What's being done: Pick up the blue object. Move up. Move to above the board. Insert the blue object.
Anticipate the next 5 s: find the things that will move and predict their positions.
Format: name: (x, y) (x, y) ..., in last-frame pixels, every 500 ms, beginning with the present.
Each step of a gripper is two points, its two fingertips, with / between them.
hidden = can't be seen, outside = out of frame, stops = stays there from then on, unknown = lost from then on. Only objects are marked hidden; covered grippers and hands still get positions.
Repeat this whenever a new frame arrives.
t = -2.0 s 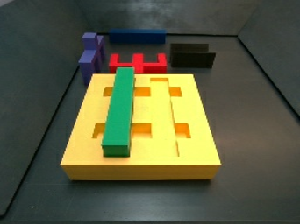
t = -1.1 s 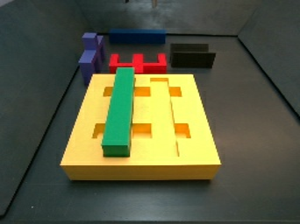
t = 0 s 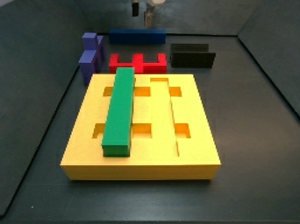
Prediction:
blue rectangular bar: (137, 36) (137, 36) (137, 36) (137, 36) (137, 37) (137, 38) (137, 39) (137, 39) (138, 33) (138, 24) hidden
robot gripper: (148, 27)/(135, 16) (146, 28)/(140, 16) (143, 29)/(140, 18) (140, 36)/(139, 25) (138, 38)/(138, 30) (138, 39)/(138, 34) (137, 40)/(137, 35) (137, 40)/(137, 35) (138, 34)/(138, 29) (138, 25)/(138, 21) outside

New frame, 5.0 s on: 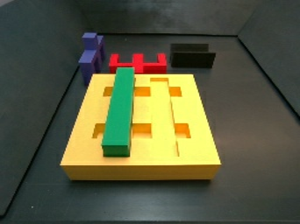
blue rectangular bar: hidden hidden hidden hidden hidden hidden (160, 7) (158, 27) (154, 60) (153, 88) (158, 101)
robot gripper: outside outside outside outside outside outside outside outside outside (168, 82)/(140, 82) (172, 94)/(145, 94)

